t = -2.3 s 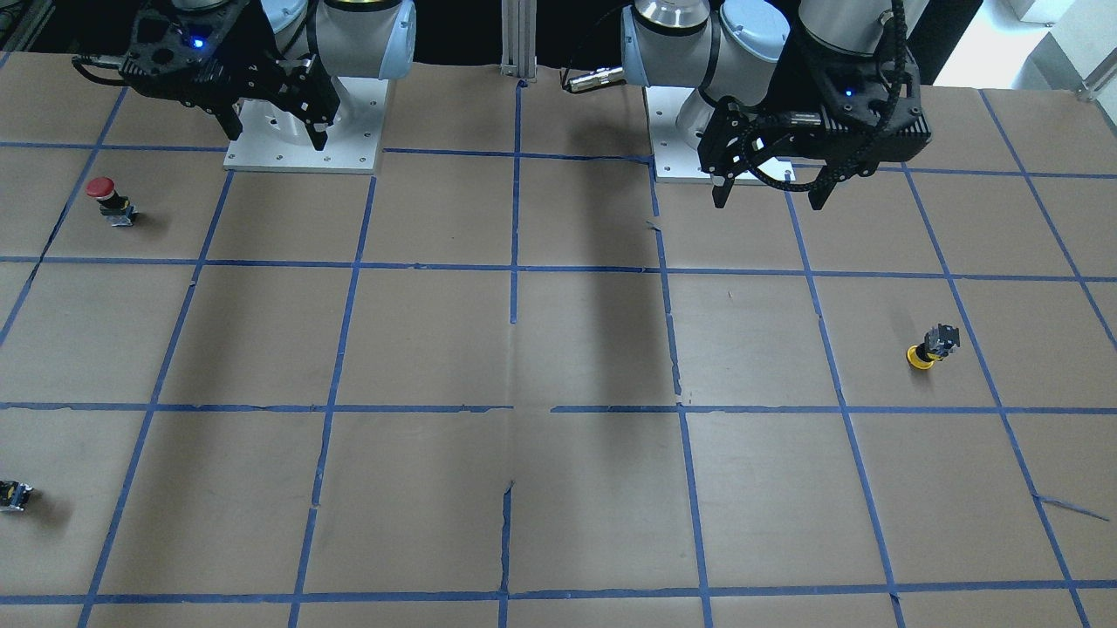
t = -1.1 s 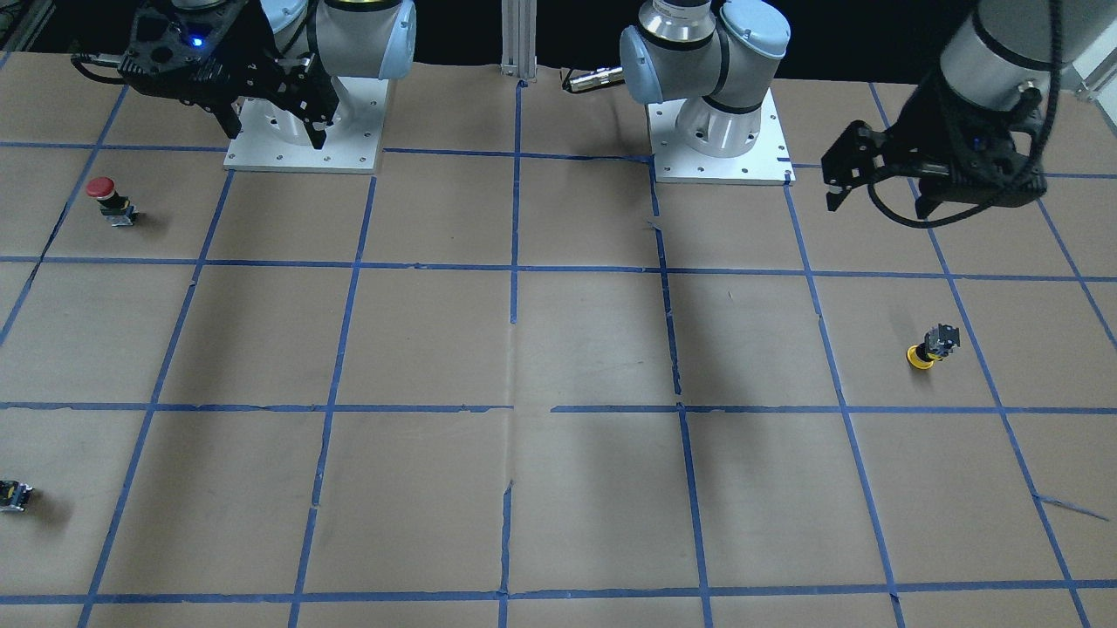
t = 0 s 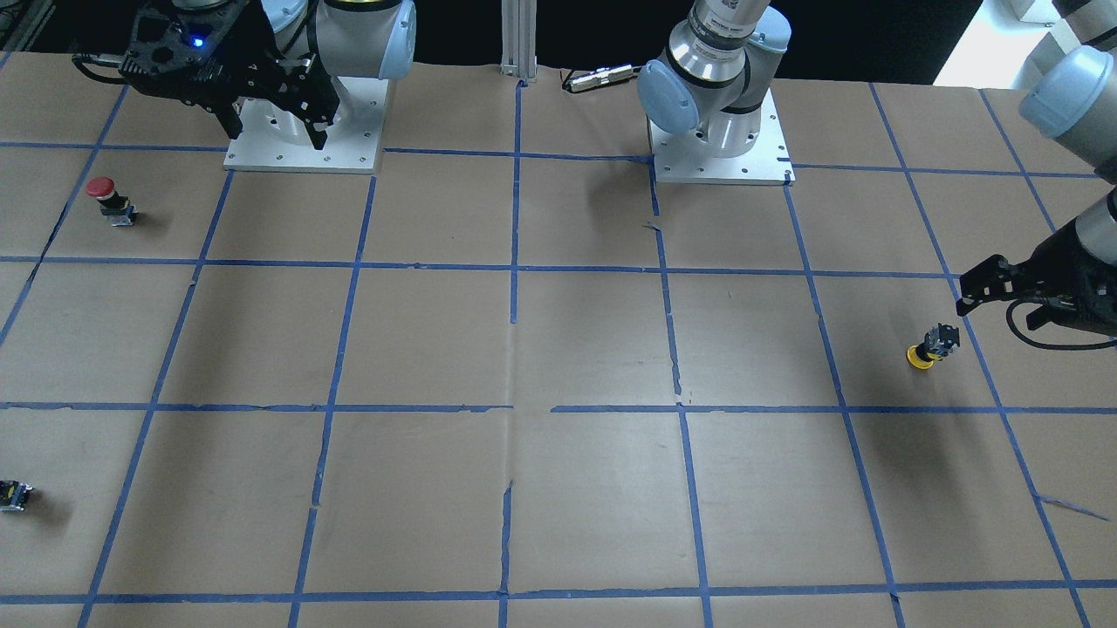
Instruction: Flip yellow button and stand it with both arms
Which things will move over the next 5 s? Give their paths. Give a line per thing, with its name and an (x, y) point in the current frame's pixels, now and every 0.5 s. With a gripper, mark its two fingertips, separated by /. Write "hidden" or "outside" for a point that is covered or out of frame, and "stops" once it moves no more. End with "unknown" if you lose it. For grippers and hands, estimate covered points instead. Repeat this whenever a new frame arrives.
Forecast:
yellow push button: (934, 347) (934, 347) (934, 347) (934, 347) (928, 344) (922, 341) (885, 323) (769, 270) (653, 216) (567, 161) (493, 106)
robot's left gripper: (1026, 322)/(961, 309) (1004, 331)/(944, 317) (985, 339)/(925, 323) (975, 343)/(920, 327) (964, 342)/(923, 330) (953, 341)/(932, 334) (911, 317)/(892, 310) (784, 259)/(772, 249) (650, 200)/(643, 188) (528, 115)/(520, 102) (469, 62)/(464, 46)
robot's right gripper: (321, 146)/(245, 136) (321, 147)/(246, 136) (323, 145)/(248, 135) (324, 146)/(249, 136) (324, 144)/(249, 135) (324, 144)/(249, 135) (324, 145)/(249, 135) (323, 149)/(250, 138) (321, 151)/(269, 134) (345, 174)/(327, 135) (347, 172)/(355, 116)

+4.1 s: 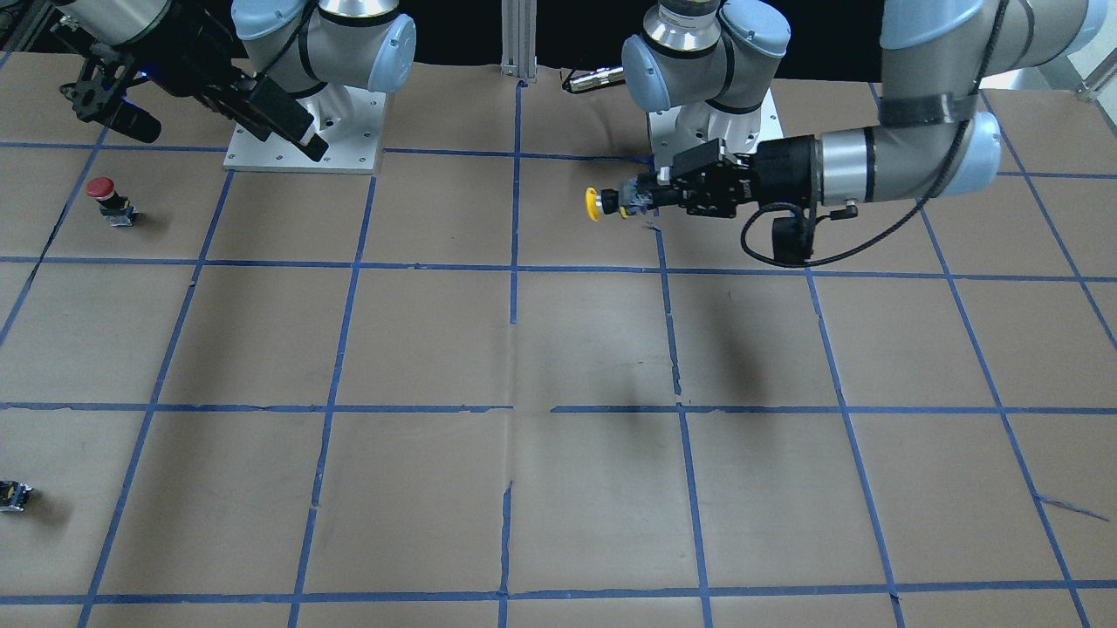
yellow push button: (620, 201) (546, 146) (472, 91) (429, 58) (427, 52) (426, 49) (426, 52) (426, 52) (426, 51) (410, 67) (388, 90)
robot's left gripper: (611, 181)/(604, 169) (504, 92)/(496, 79) (464, 59)/(460, 44) (461, 61)/(459, 44) (459, 53)/(456, 30) (459, 59)/(455, 34) (459, 61)/(455, 36) (459, 61)/(455, 35) (459, 61)/(455, 35) (467, 72)/(460, 23) (485, 90)/(473, 18)
robot's right gripper: (328, 160)/(286, 138) (352, 174)/(341, 130) (342, 172)/(355, 111) (337, 136)/(358, 69) (357, 86)/(379, 24) (387, 74)/(403, 14) (391, 83)/(406, 21) (400, 79)/(411, 31) (407, 70)/(414, 42) (405, 68)/(412, 40) (375, 95)/(382, 69)

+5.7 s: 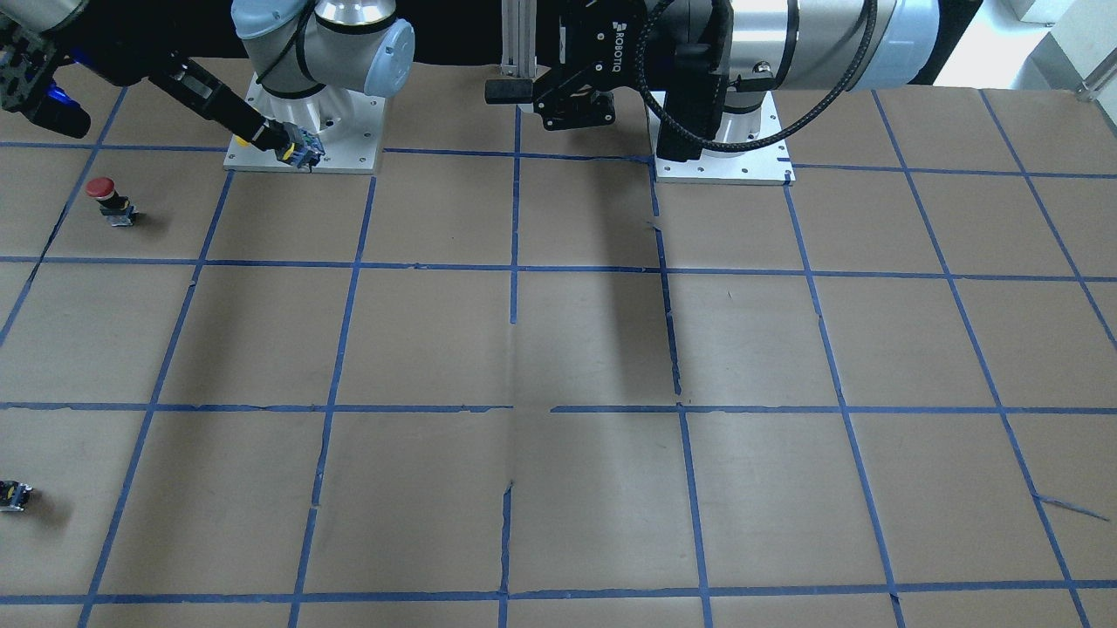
yellow push button: (283, 143) (158, 189) (91, 237) (66, 285) (51, 322) (57, 330) (63, 338) stops
robot's left gripper: (483, 88)/outside (478, 66)/outside (475, 41)/outside (488, 91)/outside (547, 175)/(504, 125) (627, 226)/(570, 216) (715, 233)/(641, 229) (784, 223)/(700, 213) (813, 209)/(727, 202) (800, 218)/(716, 215) (800, 211)/(716, 209)
robot's right gripper: (278, 146)/(260, 133) (157, 179)/(125, 171) (88, 237)/(51, 233) (71, 281)/(36, 277) (58, 323)/(25, 321) (64, 335)/(31, 336) (69, 334)/(36, 336) (76, 335)/(43, 337) (77, 333)/(44, 336) (80, 327)/(44, 329) (84, 322)/(34, 325)

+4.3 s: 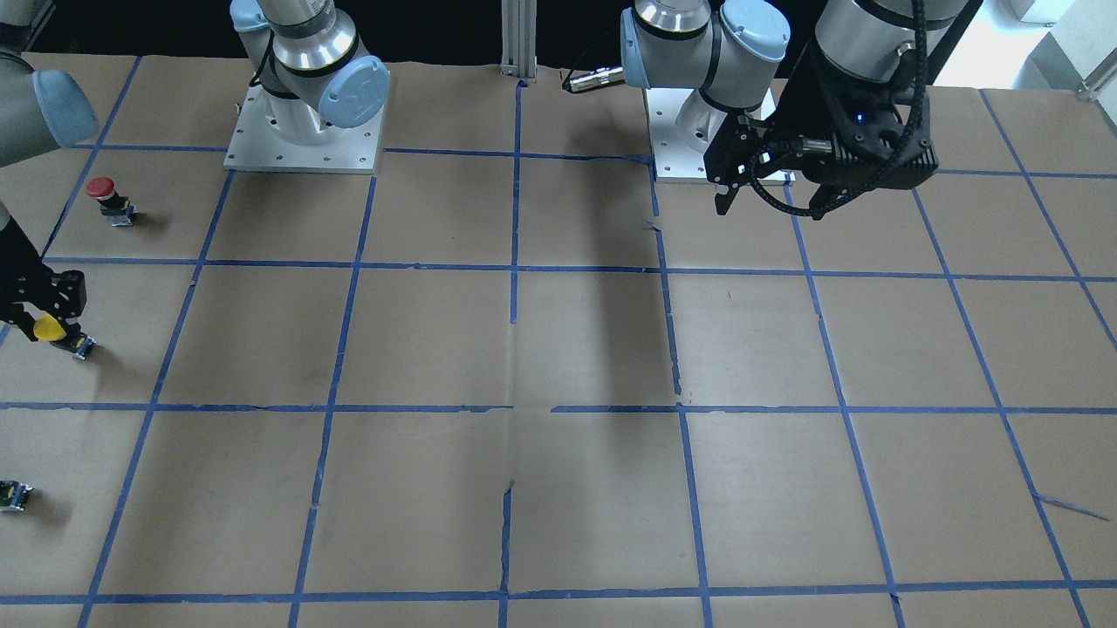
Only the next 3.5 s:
robot's left gripper: (808, 213)/(723, 209) (798, 214)/(714, 211) (811, 212)/(724, 207) (815, 210)/(727, 204) (818, 208)/(730, 202) (823, 207)/(734, 201) (828, 204)/(738, 199) (830, 201)/(740, 196)
robot's right gripper: (78, 331)/(44, 333) (82, 324)/(43, 326) (81, 316)/(9, 320) (71, 271)/outside (192, 209)/(111, 209) (298, 169)/(221, 163) (302, 195)/(219, 188) (308, 173)/(224, 167)

